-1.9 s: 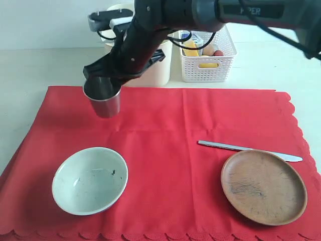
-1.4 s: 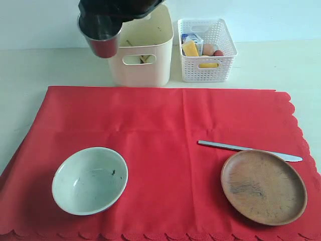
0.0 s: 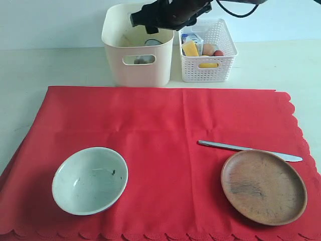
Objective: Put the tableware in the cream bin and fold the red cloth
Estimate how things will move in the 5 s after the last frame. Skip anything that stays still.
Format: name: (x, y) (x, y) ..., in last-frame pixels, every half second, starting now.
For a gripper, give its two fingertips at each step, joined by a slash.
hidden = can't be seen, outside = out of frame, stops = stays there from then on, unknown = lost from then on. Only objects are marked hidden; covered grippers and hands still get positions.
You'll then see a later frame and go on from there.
pale ceramic bowl: (90, 181) (90, 181) (90, 181) (90, 181) (90, 181) (90, 181) (90, 181) (84, 173) (71, 154) (73, 73) (126, 22)
robot's right gripper: (147, 29)/(174, 24) (195, 15)/(207, 9) (175, 58)/(175, 58) (121, 121)/(121, 121) (91, 151)/(110, 134) (100, 167)/(118, 149) (101, 169)/(118, 151) (109, 164)/(112, 160) (89, 128)/(92, 127) (95, 45)/(98, 44) (152, 3)/(154, 2)

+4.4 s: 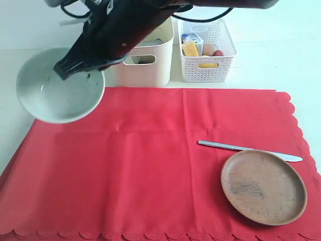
metal cup: (146, 50) (146, 50) (146, 50) (146, 45) (147, 40) (147, 37) stops
pale ceramic bowl: (61, 85) (121, 23) (142, 18) (142, 30) (142, 43) (142, 54) stops
robot's right gripper: (86, 61)/(88, 60) (144, 8)/(146, 7) (162, 5)/(165, 5) (162, 17)/(164, 16) (157, 19)/(168, 16) (152, 15)/(173, 7) (215, 41)/(215, 41) (244, 116)/(244, 116) (223, 121)/(232, 112) (217, 145)/(225, 136) (212, 144)/(219, 135)

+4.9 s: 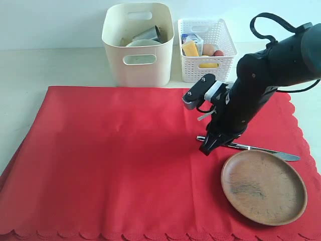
steel table knife: (249, 149) (249, 148) (248, 148) (242, 144) (237, 119) stops
robot's right gripper: (212, 145)/(220, 136) (215, 143)/(221, 134) (218, 146)/(224, 137) (221, 141)/(223, 137) (201, 40)/(201, 40) (226, 79)/(226, 79) (222, 102)/(235, 96) (220, 117)/(234, 111) (230, 81)/(230, 81) (239, 115)/(239, 115) (217, 112)/(233, 105)

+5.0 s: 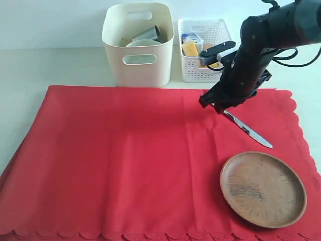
pale ceramic bowl: (142, 54) (142, 54) (142, 54) (142, 54) (142, 54) (141, 55) (140, 56) (140, 58) (140, 59) stops
steel table knife: (237, 121) (235, 129) (224, 80) (204, 19) (182, 26) (161, 33) (148, 37) hidden hidden hidden hidden
brown wooden plate: (263, 190) (263, 190) (263, 190) (263, 190) (263, 190) (263, 190) (263, 190) (263, 190) (263, 190) (263, 190) (252, 186)
robot's right gripper: (217, 112)/(233, 105) (221, 116)/(224, 114) (208, 61)/(213, 60) outside outside outside outside (218, 33)/(218, 32) (271, 123)/(271, 123) (288, 161)/(303, 156) (275, 170)/(292, 165)

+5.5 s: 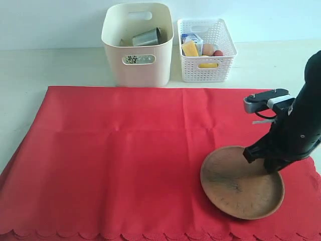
brown wooden plate: (242, 182) (202, 149) (200, 147) (198, 151) (192, 149) (182, 123) (160, 69) (137, 13) hidden hidden hidden
robot's right gripper: (269, 169)/(274, 167) (227, 124)/(229, 124) (226, 126)/(228, 126) (217, 137)/(237, 138) (220, 146)/(224, 146) (210, 108)/(213, 108) (192, 35)/(195, 36) (166, 11)/(168, 13) (154, 16)/(168, 26) (176, 11)/(178, 12) (216, 30)/(216, 30)

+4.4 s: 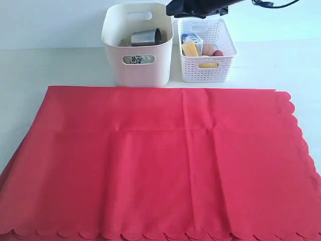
robot's left gripper: outside outside outside outside outside outside outside outside outside (7, 137)/(49, 133) (28, 149)/(68, 151)
robot's right gripper: (168, 11)/(174, 13) (206, 24)/(206, 24) (263, 50)/(263, 50) (295, 77)/(295, 77) (309, 120)/(309, 120) outside outside stops

